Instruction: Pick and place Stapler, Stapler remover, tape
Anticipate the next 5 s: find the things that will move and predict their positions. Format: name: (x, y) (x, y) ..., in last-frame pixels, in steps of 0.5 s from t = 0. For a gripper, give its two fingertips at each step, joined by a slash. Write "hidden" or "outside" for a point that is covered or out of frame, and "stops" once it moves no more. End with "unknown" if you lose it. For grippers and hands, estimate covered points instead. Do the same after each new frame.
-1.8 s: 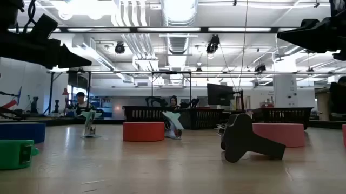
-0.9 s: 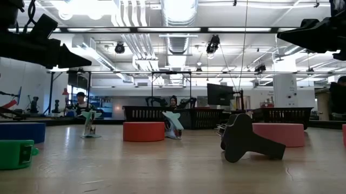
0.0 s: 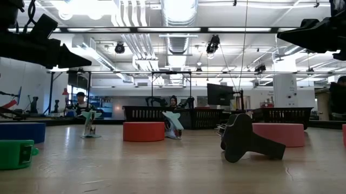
robot's left gripper: (87, 65)/(89, 66) (87, 65)/(89, 66) (87, 65)/(89, 66) (87, 65)/(89, 66) (87, 65)/(89, 66) (87, 65)/(89, 66) (87, 64)/(90, 63) (92, 36)/(90, 29) (96, 47)/(94, 41) stops
robot's right gripper: (279, 38)/(277, 37) (279, 38)/(277, 37) (279, 38)/(277, 37) (279, 38)/(277, 37) (279, 38)/(277, 37) (279, 38)/(277, 37) (286, 20)/(282, 25) (277, 23)/(273, 30) (271, 63)/(265, 70) (261, 106)/(255, 106) (260, 133)/(256, 129)

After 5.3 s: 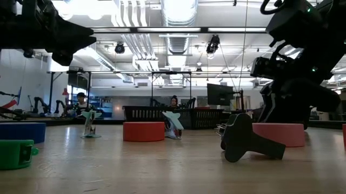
robot's left gripper: (96, 45)/(94, 39) (96, 45)/(94, 39) (96, 45)/(94, 39) (96, 48)/(94, 42) (96, 52)/(94, 46) (96, 55)/(94, 49) (96, 56)/(94, 49) (102, 67)/(103, 62) (119, 94)/(123, 93) (129, 86)/(131, 82) (113, 68)/(104, 57)
robot's right gripper: (263, 138)/(259, 134) (259, 135)/(258, 134) (181, 69)/(182, 69) (140, 105)/(142, 104) (136, 113)/(139, 112) (139, 109)/(143, 107) (141, 119)/(145, 116) (129, 109)/(133, 106) (130, 110)/(133, 107) (142, 103)/(145, 101) (159, 77)/(161, 79)

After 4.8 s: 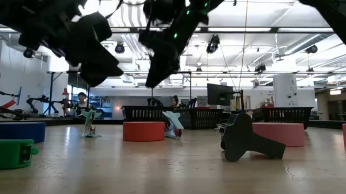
green mini stapler: (11, 154) (11, 154) (11, 154) (11, 154) (8, 145) (9, 144) (52, 111) hidden hidden hidden hidden
robot's left gripper: (122, 72)/(117, 63) (91, 61)/(72, 47) (63, 81)/(18, 62) (55, 127)/(16, 116) (45, 159)/(3, 156) (33, 157)/outside (54, 131)/(42, 129) (152, 86)/(152, 86) (148, 110)/(149, 111) (147, 112)/(149, 115) (168, 84)/(170, 85)
robot's right gripper: (148, 85)/(151, 86) (174, 62)/(176, 67) (198, 35)/(194, 43) (207, 36)/(202, 43) (207, 36)/(201, 43) (207, 36)/(201, 43) (207, 36)/(201, 43) (206, 36)/(201, 43) (207, 36)/(201, 43) (206, 36)/(201, 43) (209, 41)/(203, 48)

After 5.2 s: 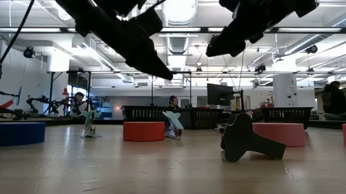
yellow mini stapler: hidden hidden hidden hidden hidden hidden hidden (286, 94) (195, 81) (159, 85) (154, 95)
robot's left gripper: (172, 77)/(172, 76) (170, 74)/(167, 72) (171, 72)/(168, 71) (176, 64)/(173, 65) (180, 58)/(176, 60) (181, 57)/(177, 59) (181, 57)/(177, 59) (180, 53)/(173, 49) (155, 67)/(152, 66) (124, 72)/(124, 74) (115, 82)/(116, 82)
robot's right gripper: (212, 49)/(208, 56) (270, 57)/(261, 72) outside outside outside outside outside (281, 81)/(280, 82) (209, 95)/(209, 93) (151, 86)/(151, 86) (153, 108)/(154, 108)

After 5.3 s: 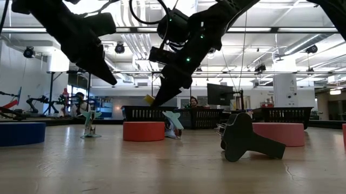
mint green staple remover: (91, 124) (91, 124) (91, 124) (91, 124) (91, 124) (92, 124) (92, 124) (130, 86) (152, 63) hidden hidden
robot's left gripper: (116, 81)/(117, 82) (133, 69)/(137, 68) (136, 76)/(134, 73) (101, 96)/(89, 97) (95, 105)/(80, 110) (97, 114)/(83, 118) (97, 133)/(84, 138) (121, 111)/(119, 112) (172, 56)/(172, 56) (185, 92)/(187, 92) (191, 114)/(193, 114)
robot's right gripper: (153, 107)/(154, 105) (152, 106)/(153, 105) (167, 99)/(168, 99) (213, 94)/(206, 100) (226, 88)/(216, 98) (221, 86)/(212, 96) (222, 86)/(213, 96) (247, 88)/(236, 98) (290, 89)/(275, 94) (284, 72)/(274, 81) (282, 77)/(272, 85)

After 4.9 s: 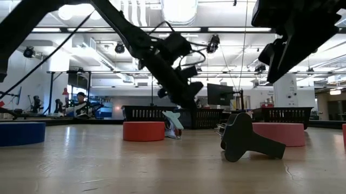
light blue staple remover: (172, 125) (172, 125) (172, 125) (172, 125) (172, 125) (172, 125) (172, 125) (175, 122) (180, 116) (185, 109) (189, 105)
red tape roll: (144, 131) (144, 131) (144, 131) (144, 131) (144, 131) (144, 131) (141, 131) (136, 131) stops
robot's left gripper: (193, 111)/(194, 112) (182, 114)/(185, 116) (187, 95)/(191, 96) (168, 85)/(163, 85) (174, 77)/(165, 78) (178, 76)/(168, 78) (194, 106)/(177, 116) (188, 126)/(170, 136) (183, 129)/(172, 136) (182, 129)/(177, 132) (207, 86)/(204, 90)
robot's right gripper: (281, 74)/(271, 82) (281, 78)/(272, 86) (275, 72)/(266, 81) (274, 71)/(265, 80) (272, 69)/(264, 79) (272, 69)/(263, 78) (271, 68)/(263, 78) stops

